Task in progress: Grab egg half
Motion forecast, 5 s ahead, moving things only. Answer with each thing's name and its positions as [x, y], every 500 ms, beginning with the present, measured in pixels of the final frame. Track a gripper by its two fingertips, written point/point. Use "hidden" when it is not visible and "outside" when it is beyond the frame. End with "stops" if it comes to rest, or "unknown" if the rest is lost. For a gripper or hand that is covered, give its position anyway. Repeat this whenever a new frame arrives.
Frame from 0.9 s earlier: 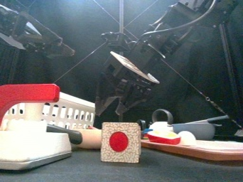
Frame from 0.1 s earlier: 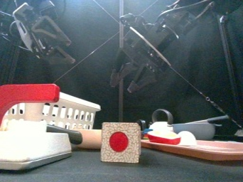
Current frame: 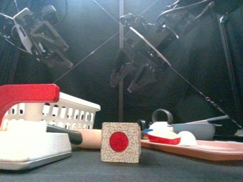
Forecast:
robot's left gripper: [67, 66]/[60, 52] [52, 91]/[39, 87] [58, 90]/[51, 83] [51, 89]/[51, 81] [43, 98]/[45, 92] [36, 113]/[36, 110] [34, 115]/[35, 112] [27, 123]/[29, 120] [26, 125]/[29, 122] [26, 128]/[30, 125] [27, 128]/[31, 127]
robot's right gripper: [115, 78]/[130, 86] [115, 92]/[131, 97] [110, 96]/[127, 101] [110, 96]/[127, 101] [110, 96]/[127, 101] [110, 96]/[127, 101] [110, 97]/[127, 101] [110, 98]/[127, 102] stops

